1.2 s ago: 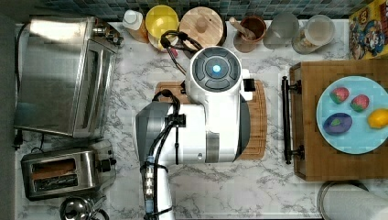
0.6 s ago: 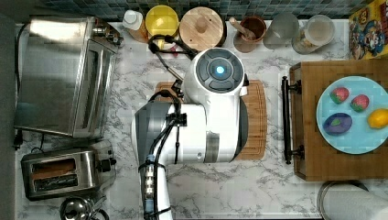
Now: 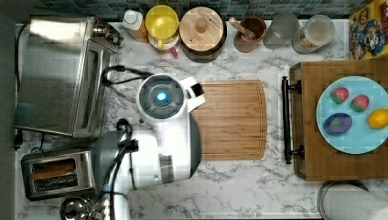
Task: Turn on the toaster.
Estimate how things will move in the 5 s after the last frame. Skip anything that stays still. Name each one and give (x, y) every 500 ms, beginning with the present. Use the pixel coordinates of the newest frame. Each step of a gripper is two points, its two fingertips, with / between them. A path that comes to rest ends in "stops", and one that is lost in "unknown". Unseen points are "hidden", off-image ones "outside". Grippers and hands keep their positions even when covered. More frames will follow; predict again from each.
gripper: (167, 117)/(161, 116) (127, 146)/(121, 146) (119, 160)/(113, 161) (118, 161)/(112, 162) (119, 164)/(113, 166) (116, 165)/(111, 166) (116, 163)/(111, 164) (110, 162)/(105, 163) (104, 157)/(99, 159) (107, 158)/(102, 159) (110, 164)/(105, 165)

